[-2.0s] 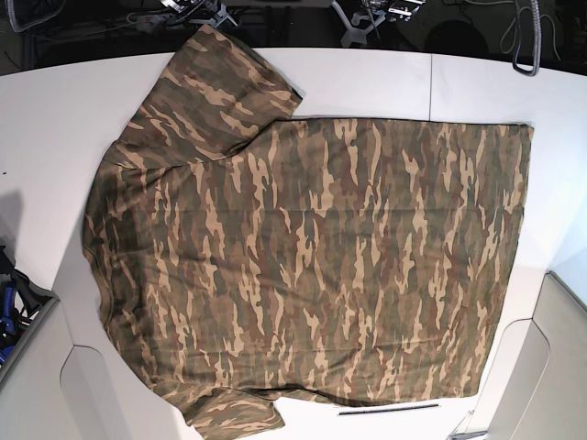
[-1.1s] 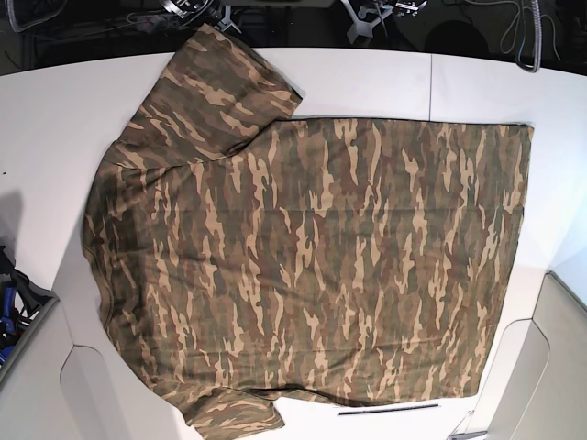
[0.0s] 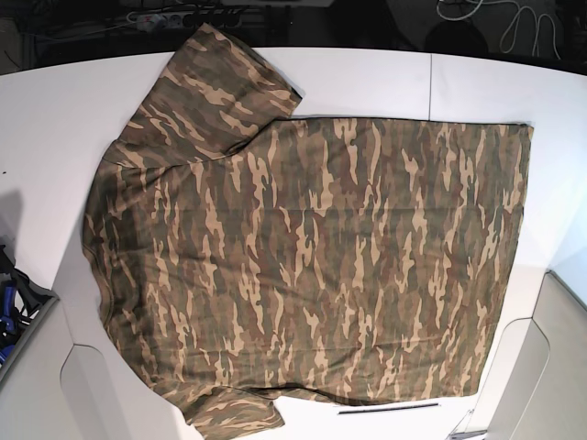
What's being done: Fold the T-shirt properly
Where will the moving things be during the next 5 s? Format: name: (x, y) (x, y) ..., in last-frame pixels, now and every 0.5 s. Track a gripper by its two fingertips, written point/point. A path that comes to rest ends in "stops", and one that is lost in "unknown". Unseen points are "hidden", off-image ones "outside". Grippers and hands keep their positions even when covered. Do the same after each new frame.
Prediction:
camouflage T-shirt: (295, 247) (295, 247) (295, 247) (295, 247) (295, 247) (295, 247) (295, 247) (295, 247) (295, 259) (297, 278) (297, 299)
robot's left gripper: outside (476, 31)/(458, 24) (509, 70)/(481, 61) (522, 93)/(492, 83) (532, 113)/(499, 102) (559, 145)/(532, 144) (535, 151)/(511, 154) (503, 141)/(489, 139) (518, 155)/(516, 155) (530, 204)/(528, 204) (525, 242)/(523, 241)
robot's right gripper: outside outside/(188, 15) (107, 82)/(78, 94) (147, 87)/(123, 89) (184, 83)/(162, 83) (193, 81)/(171, 81) (193, 79)/(170, 80) (185, 78)/(177, 79) (175, 92)/(175, 92) (138, 160)/(138, 160) (130, 241)/(130, 241)

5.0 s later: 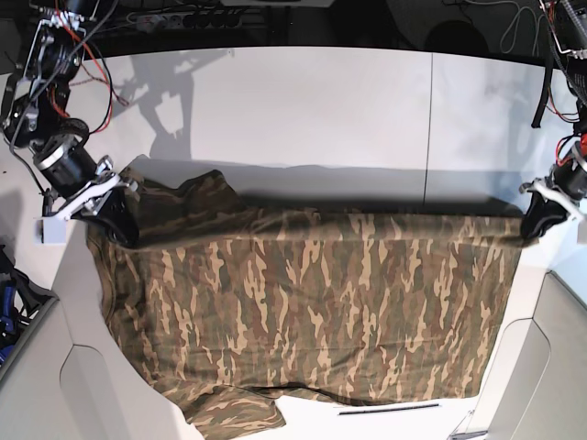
camouflage T-shirt: (297, 299) (300, 312) (302, 318) (302, 318) (302, 318) (302, 318) (302, 318) (303, 318) (304, 318) (295, 303) (290, 270)
robot's left gripper: (525, 242)/(523, 241) (510, 282)/(507, 282) (516, 289)/(513, 289) (531, 297)/(509, 298) (549, 283)/(531, 289) (531, 252)/(508, 261) (530, 244)/(509, 257) (513, 252)/(510, 253) (508, 271)/(507, 271) (526, 260)/(525, 260) (517, 200)/(516, 201)
robot's right gripper: (130, 241)/(130, 241) (134, 300)/(133, 300) (155, 332)/(154, 332) (162, 331)/(139, 328) (91, 282)/(74, 271) (95, 238)/(79, 225) (141, 251)/(123, 241) (138, 254)/(136, 253) (150, 254)/(149, 253) (136, 230)/(135, 230) (128, 186)/(127, 185)

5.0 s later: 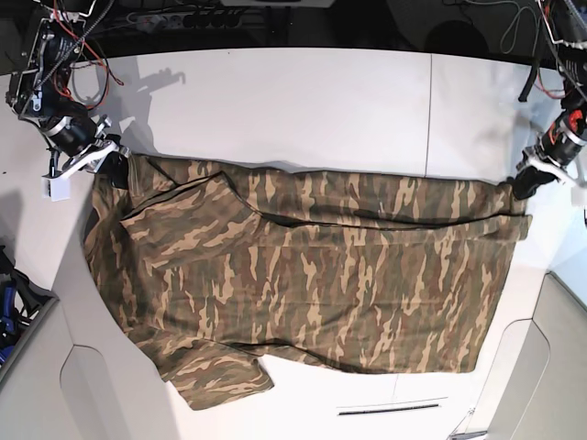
camouflage T-shirt: (290, 272) (284, 241) (278, 211) (270, 190) (267, 185) stops
robot's left gripper: (517, 204)/(516, 204) (531, 163)/(530, 163) (528, 141)/(527, 141) (518, 113)/(517, 113) (512, 104)/(511, 104) (540, 110)/(525, 108) (570, 176)/(556, 175) (555, 228)/(537, 226) (532, 271)/(516, 273) (497, 277)/(482, 281) (464, 285)/(449, 290)
robot's right gripper: (128, 188)/(127, 188) (114, 149)/(113, 149) (91, 127)/(90, 127) (76, 108)/(76, 107) (72, 104)/(71, 103) (44, 125)/(31, 116) outside (45, 281)/(22, 275) (65, 298)/(46, 287) (73, 277)/(55, 266) (75, 277)/(56, 266)

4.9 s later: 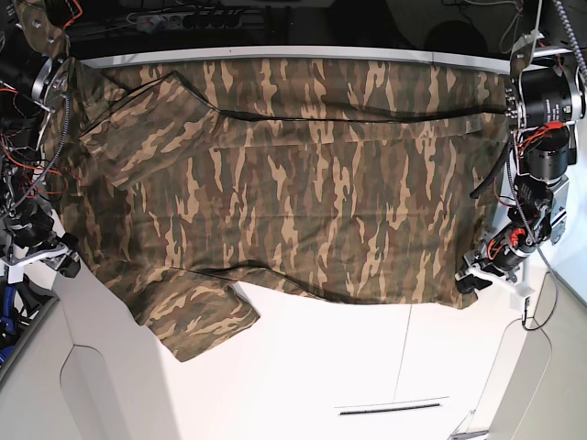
camouflage T-shirt: (267, 185) (267, 185) (267, 185) (267, 185) (269, 187) (274, 189) (275, 185) (275, 172) (275, 153) (273, 147) (273, 147)
robot's left gripper: (466, 285)/(452, 290) (459, 288)/(455, 290) (457, 289)/(456, 289) (457, 289)/(456, 289) (450, 293)/(448, 293) (476, 300)/(475, 300) (479, 285)/(478, 285) (491, 271)/(490, 271) (493, 220)/(492, 220) (489, 211)/(488, 210) (489, 211)/(487, 210)
robot's right gripper: (74, 276)/(56, 265) (77, 279)/(59, 268) (83, 275)/(66, 263) (120, 287)/(101, 277) (137, 283)/(130, 281) (131, 294)/(130, 294) (110, 295)/(109, 295) (102, 266)/(101, 266) (104, 216)/(103, 216) (110, 203)/(84, 204) (102, 261)/(74, 257)

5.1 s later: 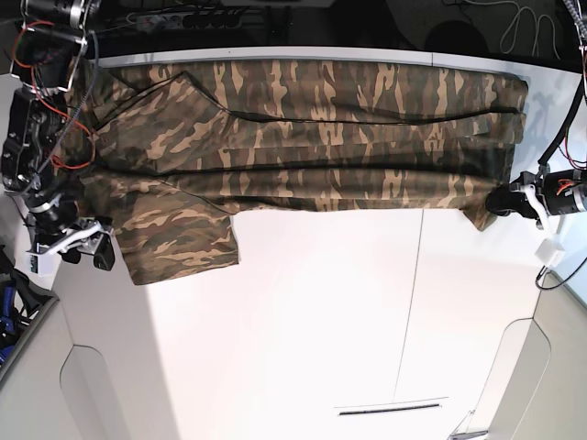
camouflage T-shirt: (273, 147) (273, 147) (273, 147) (274, 145) (278, 136) (280, 133) stops
robot's left gripper: (489, 211)/(487, 210) (477, 209)/(476, 209) (477, 209)/(476, 209) (481, 203)/(480, 202) (497, 191)/(496, 191) (498, 183)/(497, 182) (500, 155)/(490, 151) (519, 177)/(507, 173) (562, 195)/(550, 194) (536, 141)/(518, 142) (528, 142)/(512, 143)
robot's right gripper: (108, 266)/(80, 260) (155, 268)/(129, 262) (164, 261)/(163, 261) (153, 253)/(152, 253) (122, 208)/(121, 208) (115, 158)/(114, 158) (129, 143)/(107, 145) (106, 166)/(85, 168) (100, 186)/(100, 186) (114, 147)/(114, 147) (113, 149)/(113, 149)

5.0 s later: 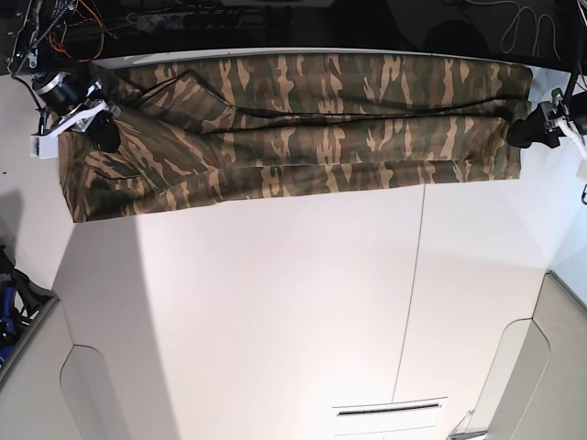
camouflage T-shirt: (282, 129) (282, 130) (282, 130) (282, 130) (282, 130) (283, 137) (288, 154) (299, 159) (283, 158) (261, 154) (252, 153)
robot's left gripper: (528, 142)/(512, 143) (533, 137)/(515, 138) (520, 129)/(504, 131) (516, 120)/(503, 122) (512, 128)/(504, 130) (514, 151)/(513, 151) (531, 193)/(529, 193) (542, 215)/(540, 214) (436, 196)/(434, 194) (360, 177)/(358, 174) (341, 186)/(323, 166)
robot's right gripper: (113, 149)/(113, 149) (113, 153)/(113, 153) (114, 154)/(113, 154) (114, 154)/(114, 154) (114, 155)/(114, 155) (115, 157)/(115, 157) (125, 185)/(109, 185) (124, 195)/(106, 196) (123, 192)/(105, 194) (122, 192)/(104, 193) (96, 191)/(69, 189)

